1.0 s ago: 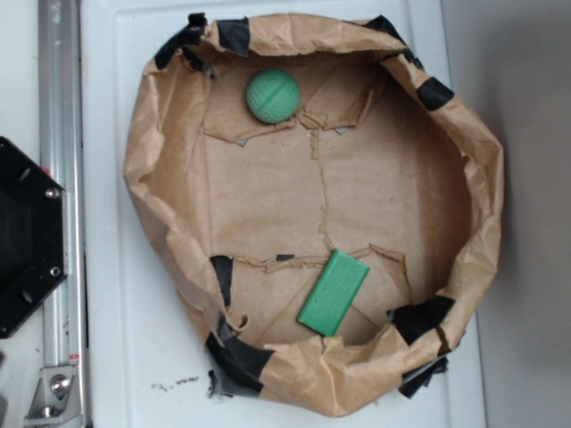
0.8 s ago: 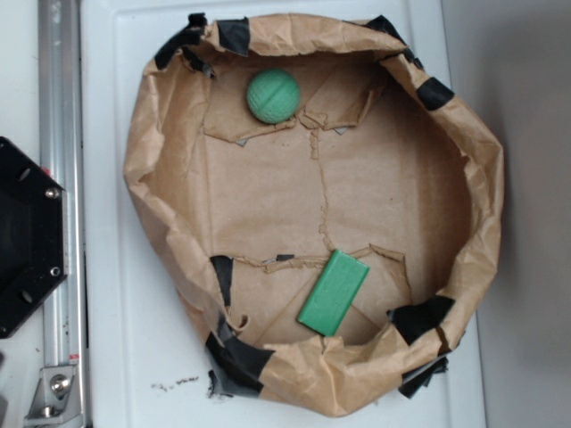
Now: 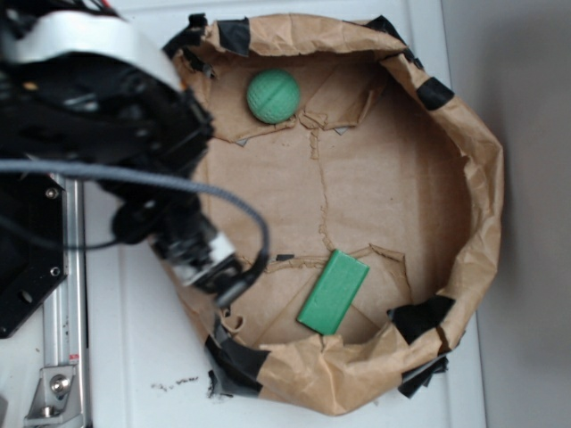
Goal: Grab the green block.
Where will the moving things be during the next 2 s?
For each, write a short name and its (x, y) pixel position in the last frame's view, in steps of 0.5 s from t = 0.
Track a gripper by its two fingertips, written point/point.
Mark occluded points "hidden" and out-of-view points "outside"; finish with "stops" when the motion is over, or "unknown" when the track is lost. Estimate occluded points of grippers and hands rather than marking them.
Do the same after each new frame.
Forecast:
green rectangular block: (333, 292) (333, 292) (333, 292) (331, 300) (244, 288)
black robot gripper: (171, 153)/(132, 219) (300, 167)/(251, 202) (399, 230)/(361, 287) (371, 246)/(354, 319) (269, 245)/(257, 317)

